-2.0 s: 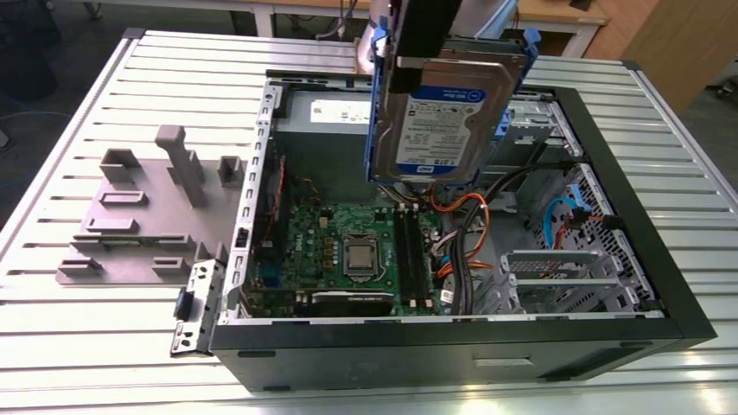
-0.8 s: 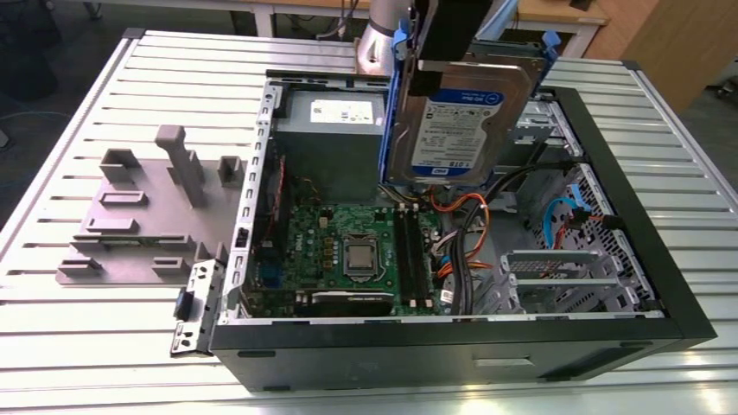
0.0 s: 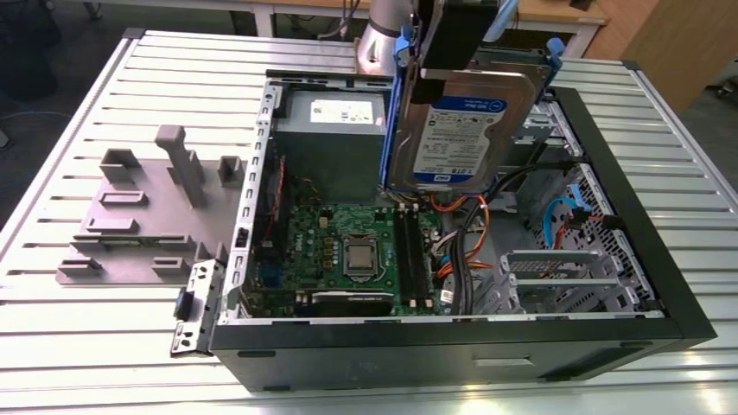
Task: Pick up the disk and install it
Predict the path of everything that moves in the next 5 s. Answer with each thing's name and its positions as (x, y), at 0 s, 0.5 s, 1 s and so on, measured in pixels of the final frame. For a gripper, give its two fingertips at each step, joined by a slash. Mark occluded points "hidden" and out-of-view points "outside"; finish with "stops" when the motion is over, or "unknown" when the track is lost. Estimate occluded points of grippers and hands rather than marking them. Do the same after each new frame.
hard disk in blue caddy: (461, 123) (463, 128) (466, 133) (468, 136) stops
gripper: (422, 76)/(425, 97) (424, 81)/(427, 103) (425, 87)/(429, 110) (426, 90)/(430, 113) stops

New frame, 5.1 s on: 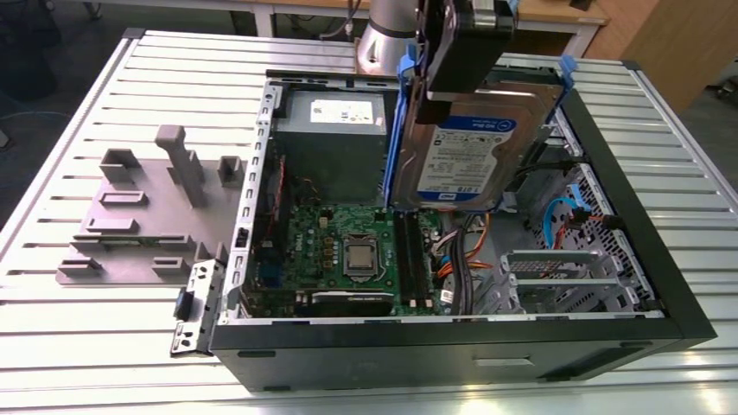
hard disk in blue caddy: (469, 141) (471, 145) (473, 148) (479, 148) (485, 150) (491, 151) (499, 156) (507, 161) (515, 166) (527, 168) (536, 169)
gripper: (427, 93)/(431, 117) (428, 99)/(432, 124) (430, 101)/(434, 125) (437, 101)/(441, 126) (447, 102)/(452, 126) (451, 103)/(457, 128) (454, 111)/(460, 136) (459, 117)/(465, 144) (472, 119)/(479, 146) (489, 120)/(497, 147) (498, 121)/(506, 147)

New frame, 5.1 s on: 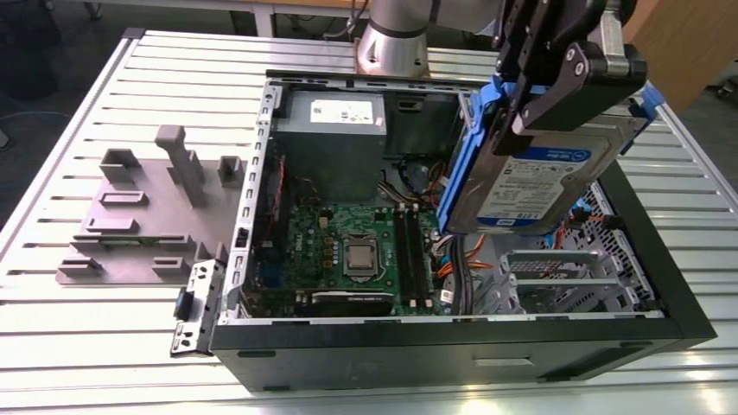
hard disk in blue caddy: (537, 169) (542, 174) (548, 177) (554, 180) (561, 184) (568, 190) (576, 192) (583, 193) (590, 195) (598, 197) (605, 199)
gripper: (499, 121)/(507, 147) (503, 124)/(512, 151) (508, 131)/(517, 158) (515, 134)/(525, 161) (521, 140)/(532, 168) (530, 144)/(541, 172) (540, 146)/(551, 175) (544, 148)/(556, 177) (554, 150)/(566, 178) (563, 151)/(576, 179) (568, 153)/(581, 181)

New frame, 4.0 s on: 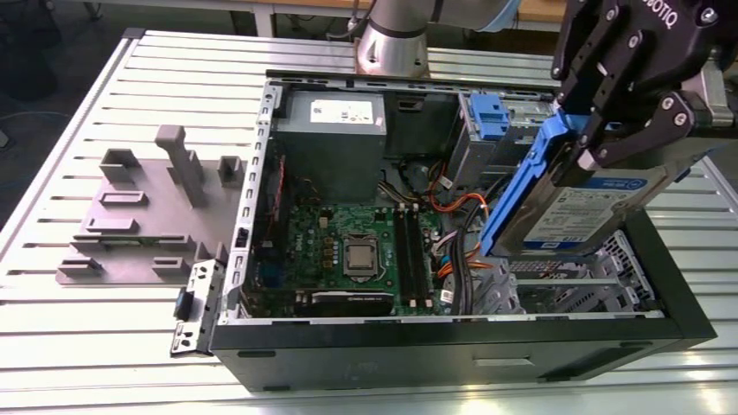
hard disk in blue caddy: (590, 195) (598, 197) (605, 199) (612, 201) (619, 203) (625, 205) (632, 209) (631, 212) (629, 213) (627, 215) (624, 217)
gripper: (554, 150)/(566, 178) (563, 151)/(576, 179) (568, 153)/(581, 181) (575, 157)/(589, 185) (584, 159)/(598, 188) (593, 162)/(609, 191) (600, 166)/(616, 195) (601, 170)/(616, 198) (599, 172)/(614, 201) stops

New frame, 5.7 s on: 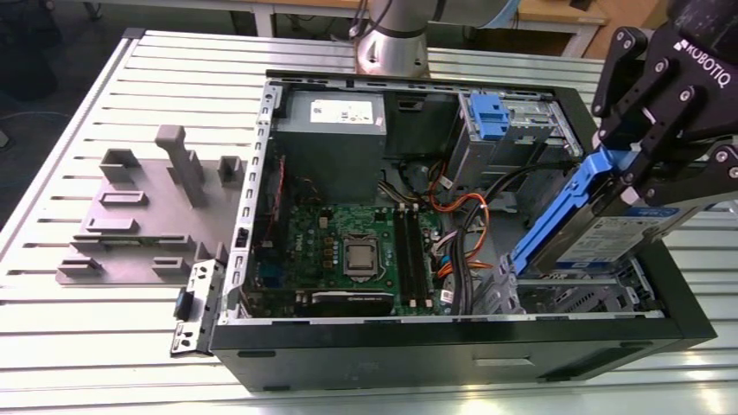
hard disk in blue caddy: (620, 219) (619, 220) (617, 221) (616, 221) (615, 222) (613, 222) (612, 222) (611, 222) (610, 224) stops
gripper: (591, 180)/(606, 208) (589, 181)/(604, 209) (587, 182)/(602, 210) (586, 183)/(600, 211) (585, 184)/(598, 212) (584, 185)/(597, 213) (583, 184)/(596, 212) (582, 184)/(595, 212) (581, 186)/(594, 213) (579, 188)/(592, 216) (576, 192)/(589, 219)

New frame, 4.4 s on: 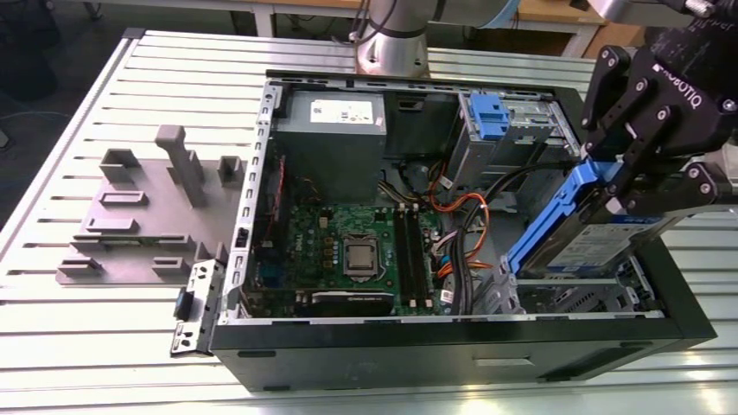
hard disk in blue caddy: (609, 225) (607, 227) (604, 229) (602, 231) (600, 233) (599, 234) (598, 235) (596, 237) (594, 238) stops
gripper: (579, 188)/(592, 215) (577, 191)/(589, 218) (575, 194)/(587, 221) (573, 197)/(585, 224) (571, 199)/(583, 226) (571, 200)/(583, 227) (570, 201)/(581, 228) (568, 203)/(580, 230) (567, 204)/(579, 231) (566, 206)/(577, 233) (563, 209)/(574, 236)

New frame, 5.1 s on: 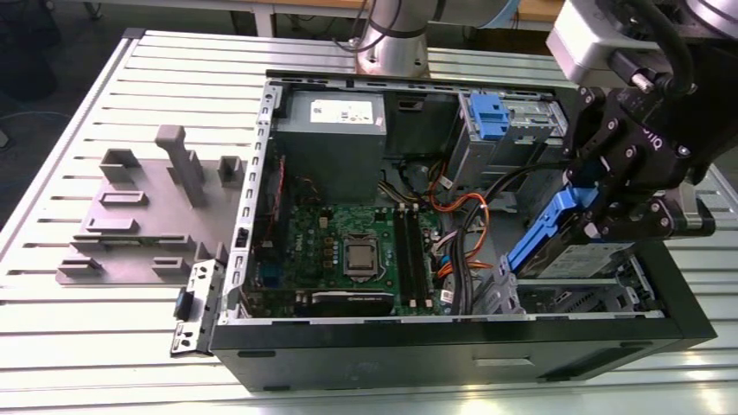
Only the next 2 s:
gripper: (563, 210)/(574, 236) (560, 213)/(571, 239) (558, 216)/(568, 242) (555, 219)/(565, 245) (553, 222)/(563, 248)

